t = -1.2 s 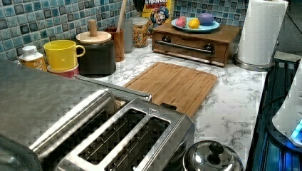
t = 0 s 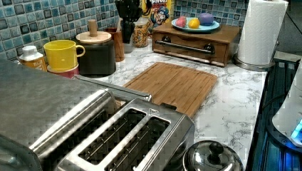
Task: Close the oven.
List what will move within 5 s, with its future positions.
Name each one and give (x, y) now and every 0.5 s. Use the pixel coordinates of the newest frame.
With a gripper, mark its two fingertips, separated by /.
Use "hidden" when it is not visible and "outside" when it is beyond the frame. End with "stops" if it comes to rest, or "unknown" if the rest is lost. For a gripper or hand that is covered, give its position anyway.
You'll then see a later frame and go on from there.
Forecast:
toaster oven door with handle: (105, 96) (105, 96) (105, 96) (105, 96) (105, 96) (105, 96) (105, 96) (105, 96) (103, 94) (101, 90) (97, 87)
black robot gripper: (127, 44)/(125, 42) (123, 50)/(121, 48) (123, 66)/(122, 64) (124, 84)/(122, 81) (121, 91)/(119, 88) (118, 94)/(116, 91) (118, 95)/(117, 93) (118, 94)/(117, 92) (116, 88)/(114, 86) (108, 79)/(106, 77) (98, 73)/(95, 70)

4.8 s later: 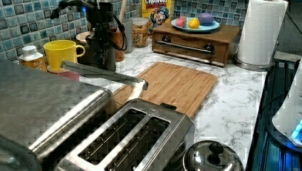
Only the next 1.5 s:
toaster oven door with handle: (99, 88) (95, 86) (87, 87) (77, 90)
black robot gripper: (102, 75)/(100, 73) (91, 70)/(89, 68) (81, 72)/(78, 70) (69, 82)/(66, 80)

